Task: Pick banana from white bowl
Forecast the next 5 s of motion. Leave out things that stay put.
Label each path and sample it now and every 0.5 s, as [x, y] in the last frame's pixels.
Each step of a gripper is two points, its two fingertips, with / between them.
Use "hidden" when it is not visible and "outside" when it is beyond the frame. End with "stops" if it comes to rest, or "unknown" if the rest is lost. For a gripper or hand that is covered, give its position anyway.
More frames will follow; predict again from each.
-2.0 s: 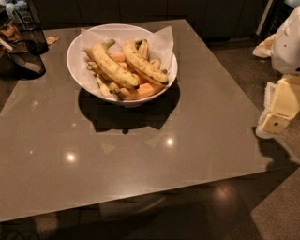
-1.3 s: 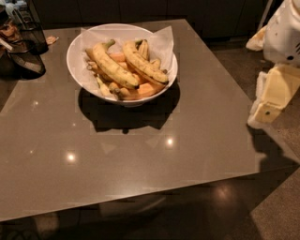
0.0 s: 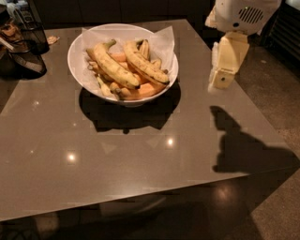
robot gripper: [216, 90]/[206, 24] [198, 74]/[189, 11] [187, 67]/[182, 9] [172, 60]/[172, 14] [161, 53]/[162, 19] [152, 53]/[155, 24] [144, 62]/[148, 34] [143, 68]/[147, 38] [142, 70]/[146, 41] [138, 70]/[143, 42] [137, 72]/[142, 43]

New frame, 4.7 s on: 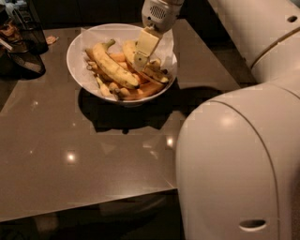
yellow spotted banana: [142, 64] [142, 64] [142, 64] [142, 63] [139, 60] [138, 60] [139, 60] [142, 56] [147, 51] [152, 50] [150, 51]
robot gripper: [137, 70]/[142, 42] [136, 72]/[142, 44] [136, 74]/[141, 47] [135, 75]/[141, 50] [134, 72]/[139, 53] [134, 71]/[139, 54] [136, 70]/[139, 53] [139, 67]/[140, 50] [143, 62]/[144, 46] [147, 61]/[147, 45] [145, 63]/[145, 45]

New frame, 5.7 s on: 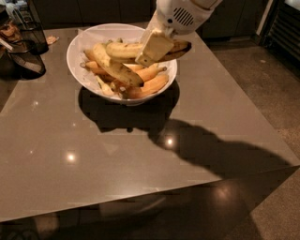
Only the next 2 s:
yellow spotted banana: [148, 51] [146, 51] [143, 49] [136, 53] [129, 62]
robot gripper: [142, 65]/[142, 46] [141, 66]/[140, 46] [138, 64]/[137, 44] [130, 70]/[130, 49] [124, 81]/[123, 58]

